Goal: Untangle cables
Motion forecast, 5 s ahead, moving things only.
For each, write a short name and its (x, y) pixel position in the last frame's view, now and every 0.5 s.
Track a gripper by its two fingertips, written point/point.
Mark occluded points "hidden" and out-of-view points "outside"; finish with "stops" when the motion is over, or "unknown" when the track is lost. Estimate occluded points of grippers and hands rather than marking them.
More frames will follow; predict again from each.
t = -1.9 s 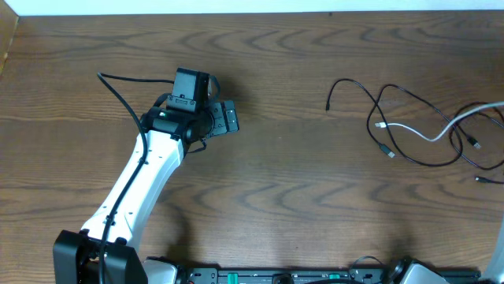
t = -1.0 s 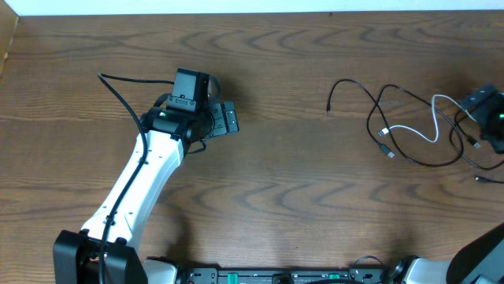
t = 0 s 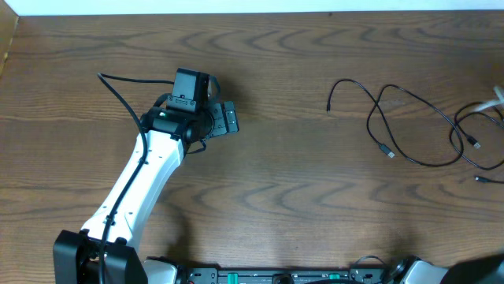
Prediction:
white cable: (495, 101) (483, 131) (485, 129) stops
black USB cable: (397, 121) (397, 121) (397, 121) (397, 120) (397, 114) (413, 106) (429, 108) (435, 111) (435, 111) (440, 110) (455, 104)
robot's right gripper: outside (497, 89)/outside (385, 109)/(407, 111) (369, 125)/(381, 124) (374, 119)/(374, 119) outside outside (402, 67)/(425, 73) (319, 89)/(342, 84) (331, 92)/(331, 92) (450, 67)/(459, 70)

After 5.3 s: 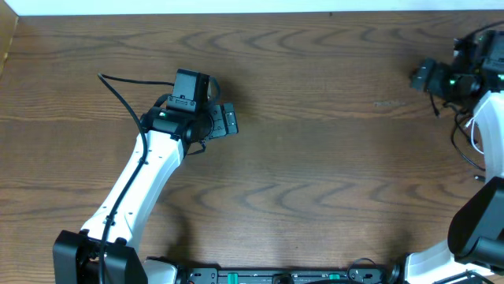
robot's left gripper: (196, 125)/(233, 119) (159, 161)/(197, 150) (157, 183)/(198, 173) (128, 194)/(173, 187) (129, 217)/(174, 209) stops
robot's right gripper: (407, 73)/(442, 86) (351, 118)/(389, 115) (360, 145)/(396, 146) (366, 143)/(406, 140) (365, 145)/(404, 143) (366, 146)/(406, 144) (358, 191)/(396, 186) (370, 152)/(415, 148) (370, 160)/(414, 156) stops

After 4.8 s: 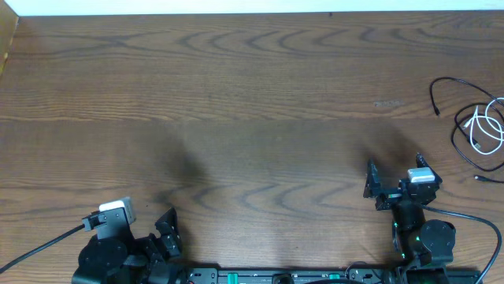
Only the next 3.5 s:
robot's left gripper: (129, 218)/(174, 210) (135, 217)/(168, 211) (122, 198)/(166, 185) (139, 160)/(178, 154) (153, 157)/(195, 162) stops

